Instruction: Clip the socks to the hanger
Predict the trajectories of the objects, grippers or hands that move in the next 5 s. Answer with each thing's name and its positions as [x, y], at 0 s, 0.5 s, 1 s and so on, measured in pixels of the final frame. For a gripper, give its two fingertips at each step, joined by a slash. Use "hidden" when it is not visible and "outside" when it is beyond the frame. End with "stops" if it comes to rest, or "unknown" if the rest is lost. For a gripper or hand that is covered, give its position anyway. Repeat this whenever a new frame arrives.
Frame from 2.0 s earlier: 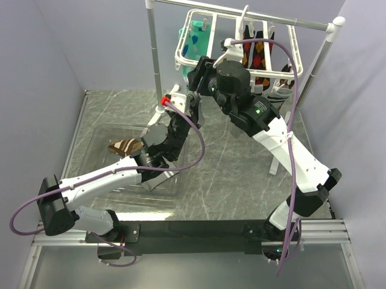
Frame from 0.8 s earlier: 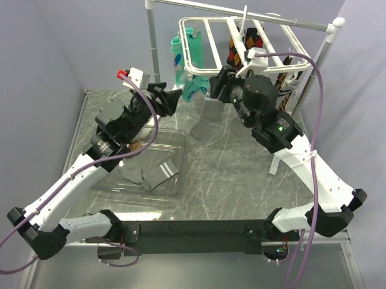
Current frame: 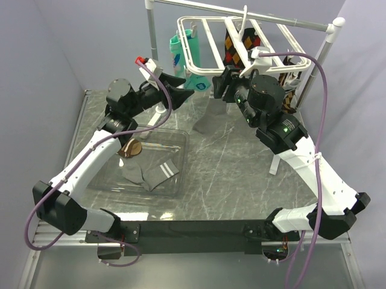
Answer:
robot's left gripper: [185, 80]/[193, 90] [189, 78]/[193, 83] [191, 76]/[193, 78] [193, 85]/[194, 87] [198, 91]/[199, 94] [198, 93]/[200, 96] [198, 93]/[199, 95] [197, 93]/[199, 96] [197, 93]/[200, 97] [195, 93]/[202, 103] [194, 89]/[200, 97]
robot's right gripper: [215, 77]/[230, 77] [215, 77]/[231, 77] [218, 81]/[233, 81] [209, 90]/[222, 86] [189, 93]/[203, 88] [191, 89]/[206, 86] [188, 88]/[204, 85] [188, 84]/[201, 83] [193, 83]/[199, 82] stops

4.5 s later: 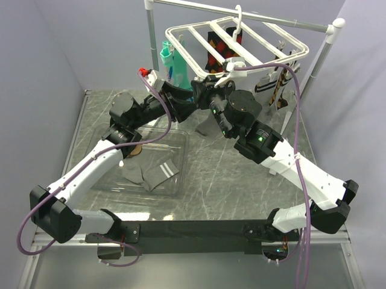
white clip hanger: [236, 45] [238, 45] [237, 45] [237, 44] [237, 43] [241, 42] [240, 41] [236, 40] [230, 38] [227, 38] [225, 39]
robot's left gripper: [195, 93]/[201, 103] [195, 89]/[199, 96] [198, 90]/[200, 92] [198, 91]/[200, 93] [201, 94]/[203, 96] [198, 95]/[200, 97] [195, 96]/[197, 98] [196, 95]/[198, 97] [196, 99]/[204, 105] [164, 103]/[176, 105] [153, 147]/[164, 146]
robot's right gripper: [193, 81]/[199, 80] [193, 83]/[199, 82] [193, 82]/[202, 82] [189, 83]/[205, 82] [194, 84]/[208, 85] [191, 83]/[204, 84] [189, 84]/[201, 84] [189, 84]/[196, 83] [193, 81]/[196, 81] [192, 87]/[195, 86] [192, 88]/[196, 88]

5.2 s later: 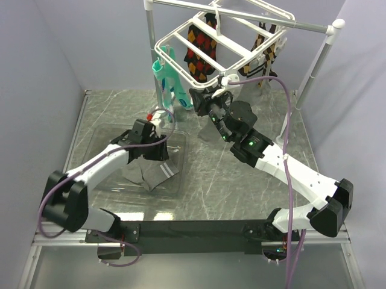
gray sock with white stripes: [215, 120] [213, 121] [212, 120] [212, 121] [215, 123] [214, 123] [214, 122] [209, 121] stops
gray sock with white stripes: [150, 174] [150, 174] [150, 174] [150, 174] [150, 174] [152, 173] [154, 166] [164, 150] [176, 135] [183, 125] [182, 123]
robot's left gripper: [159, 156]/[168, 157] [159, 158]/[167, 161] [160, 162]/[166, 165] [162, 160]/[168, 164] [165, 161]/[170, 165] [171, 161]/[171, 161] [162, 148]/[162, 148] [160, 129]/[160, 129] [171, 115]/[171, 115] [178, 107]/[178, 107] [179, 103]/[179, 103]

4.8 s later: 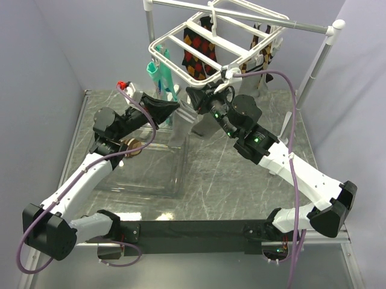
gray sock with white stripes: [182, 123] [183, 121] [182, 121] [184, 122] [184, 123] [184, 120] [184, 118] [183, 117] [182, 115] [188, 116] [184, 115]
robot's left gripper: [179, 104]/[179, 104] [180, 102]/[180, 102] [180, 103]/[180, 103] [181, 103]/[181, 103] [181, 104]/[181, 104] [182, 101]/[182, 101] [182, 98]/[182, 98] [183, 96]/[183, 96] [183, 95]/[183, 95] stops
robot's right gripper: [188, 88]/[191, 87] [188, 87]/[191, 87] [189, 87]/[192, 87] [190, 87]/[193, 86] [190, 87]/[193, 86] [189, 88]/[192, 87] [190, 89]/[193, 88] [190, 89]/[193, 88] [189, 89]/[192, 88] [182, 94]/[196, 88] [197, 93]/[212, 89]

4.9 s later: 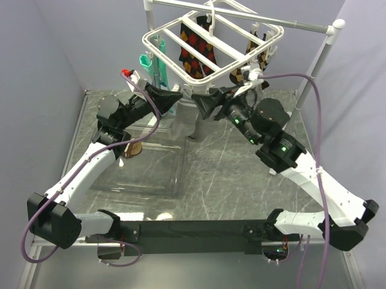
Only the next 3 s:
gray sock with white stripes: [184, 116] [183, 111] [191, 111] stops
robot's left gripper: [181, 94]/[181, 94] [172, 84]/[178, 89] [145, 92]/[163, 94] [128, 129]/[146, 127] [121, 139]/[138, 135] [122, 144]/[138, 141] [121, 144]/[138, 142]
robot's right gripper: [193, 94]/[209, 89] [220, 102]/[237, 100] [240, 118]/[258, 117] [235, 154]/[252, 154] [237, 161]/[252, 161] stops

